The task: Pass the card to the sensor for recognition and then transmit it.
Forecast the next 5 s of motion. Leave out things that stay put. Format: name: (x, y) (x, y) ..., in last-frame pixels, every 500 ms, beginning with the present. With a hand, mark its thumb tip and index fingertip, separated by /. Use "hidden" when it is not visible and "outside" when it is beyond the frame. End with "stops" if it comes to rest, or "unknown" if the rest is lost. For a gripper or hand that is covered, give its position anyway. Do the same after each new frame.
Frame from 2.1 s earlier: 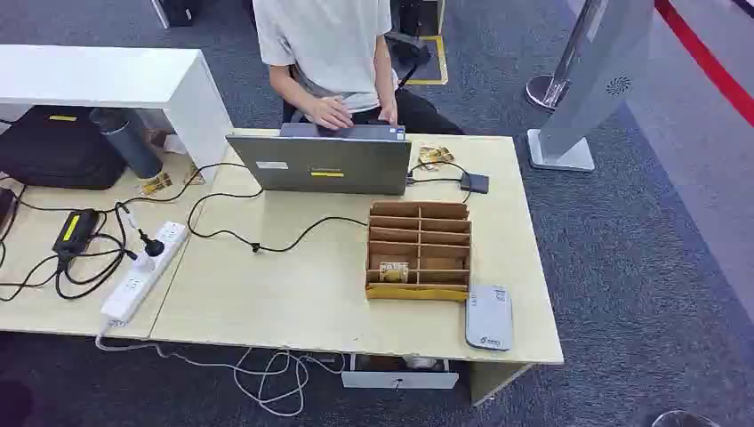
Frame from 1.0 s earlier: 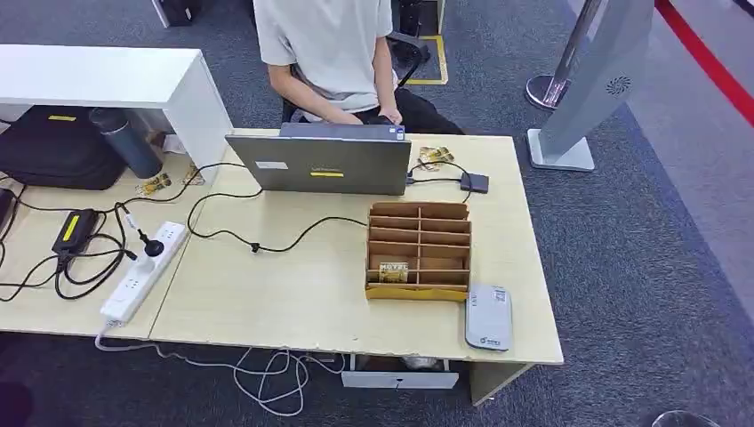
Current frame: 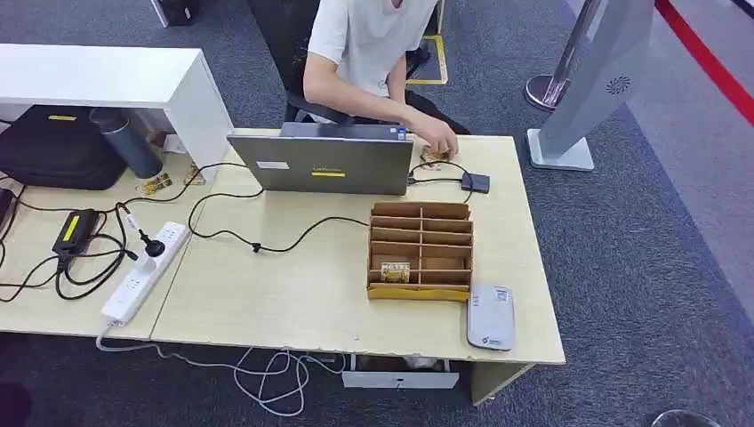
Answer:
gold hotel card: (436, 153) (464, 114) (469, 138) (534, 131) (581, 129) (582, 139) (583, 149) (574, 178) (560, 172) (553, 189) (545, 209)
human hand on the left: (447, 146)/(451, 156) (455, 117)/(456, 124) (459, 130)/(457, 140) (515, 122)/(512, 133) (560, 119)/(555, 129) (562, 130)/(555, 139) (564, 142)/(555, 149) (557, 166)/(544, 173) (547, 165)/(536, 171) (511, 157)/(506, 162) (472, 150)/(474, 155)
human hand on the right: (390, 120)/(401, 130) (396, 120)/(408, 130) (398, 121)/(411, 131) (399, 123)/(415, 132) stops
robot hand: outside outside outside outside outside outside (646, 182)/(662, 105) (582, 186)/(591, 113) (562, 180)/(568, 134) (553, 196)/(564, 167) (544, 214)/(557, 196)

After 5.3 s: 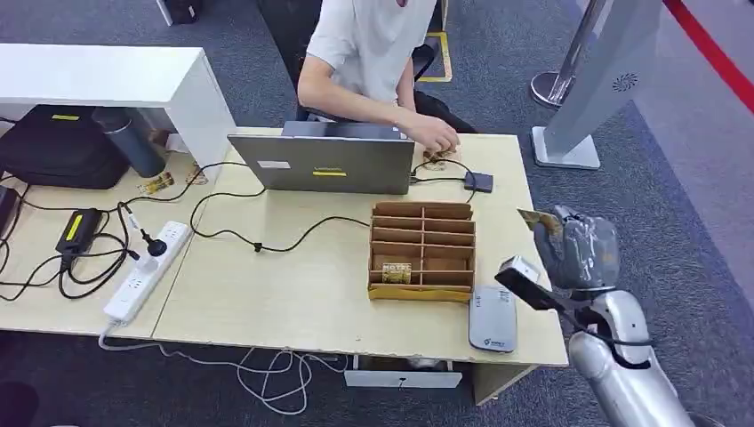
gold hotel card: (541, 221) (519, 275) hidden hidden hidden (442, 157) (423, 144) (414, 126) (428, 98) hidden (434, 149)
gold hotel card: (436, 156) (474, 130) (461, 222) hidden hidden hidden hidden hidden hidden hidden hidden
human hand on the left: (449, 145)/(455, 150) (484, 122)/(484, 137) (471, 211)/(465, 226) (459, 254)/(451, 267) (457, 246)/(449, 257) (455, 238)/(446, 248) (454, 130)/(459, 139) (412, 119)/(407, 137) (410, 100)/(411, 117) (422, 131)/(426, 143) (420, 125)/(429, 135)
human hand on the right: (401, 121)/(417, 132) (403, 121)/(420, 132) outside outside outside outside (401, 119)/(416, 130) outside outside (397, 118)/(411, 129) (393, 112)/(403, 124)
robot hand: (538, 225)/(553, 213) (519, 278)/(525, 267) (512, 302)/(515, 291) (497, 280)/(499, 268) (474, 232)/(477, 218) (451, 183)/(455, 168) (422, 152)/(426, 136) (406, 157)/(406, 126) (400, 189)/(404, 116) (405, 233)/(417, 159) (420, 289)/(422, 219)

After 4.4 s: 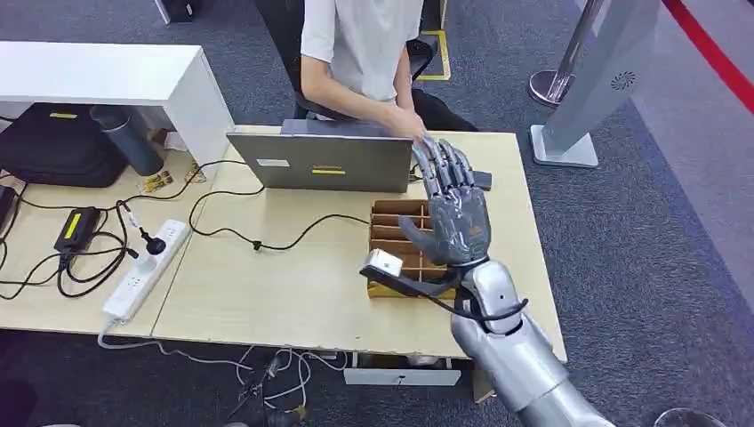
human hand on the left: (422, 132)/(424, 144) (423, 127)/(431, 138) (410, 114)/(419, 125) (396, 100)/(406, 113) (383, 86)/(394, 100) (382, 90)/(389, 106) (380, 94)/(386, 110) (378, 99)/(384, 113) stops
human hand on the right: (398, 119)/(412, 130) (392, 114)/(404, 125) (393, 103)/(399, 118) (395, 91)/(395, 110) (396, 79)/(390, 103) (397, 61)/(406, 88) (369, 33)/(379, 47) (335, 1)/(343, 0) (333, 1)/(341, 0) (337, 2)/(345, 0) (345, 2)/(352, 0)
robot hand: (402, 219)/(416, 145) (418, 288)/(422, 217) (425, 296)/(423, 229) (432, 304)/(423, 241) (438, 311)/(424, 252) (448, 297)/(439, 235) (451, 299)/(442, 237) (451, 307)/(443, 245) (450, 306)/(444, 245) (448, 299)/(445, 255) (448, 289)/(447, 270)

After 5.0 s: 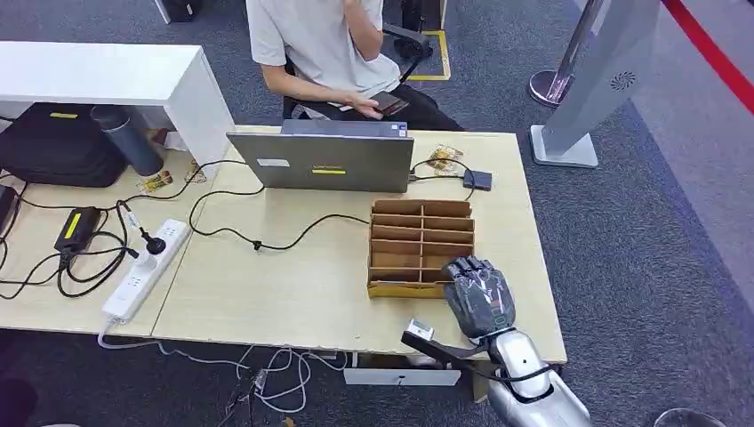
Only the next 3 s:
gold hotel card: hidden hidden (449, 285) (444, 233) (441, 129) (449, 107) (458, 131)
brown cardboard organizer: (421, 251) (422, 264) (423, 274) stops
human hand on the left: (377, 104)/(382, 117) (376, 105)/(380, 118) (376, 107)/(378, 119) (377, 111)/(373, 121) (375, 114)/(370, 123) stops
human hand on the right: (345, 2)/(352, 0) (343, 2)/(351, 0) (352, 11)/(360, 14) (405, 63)/(412, 84) (430, 160)/(442, 172) (441, 119)/(451, 137) (457, 127)/(467, 130)
robot hand: (448, 289)/(447, 270) (450, 291)/(449, 272) (451, 282)/(450, 263) (447, 231)/(446, 208) (449, 130)/(449, 100) (455, 116)/(458, 83) (489, 125)/(515, 48)

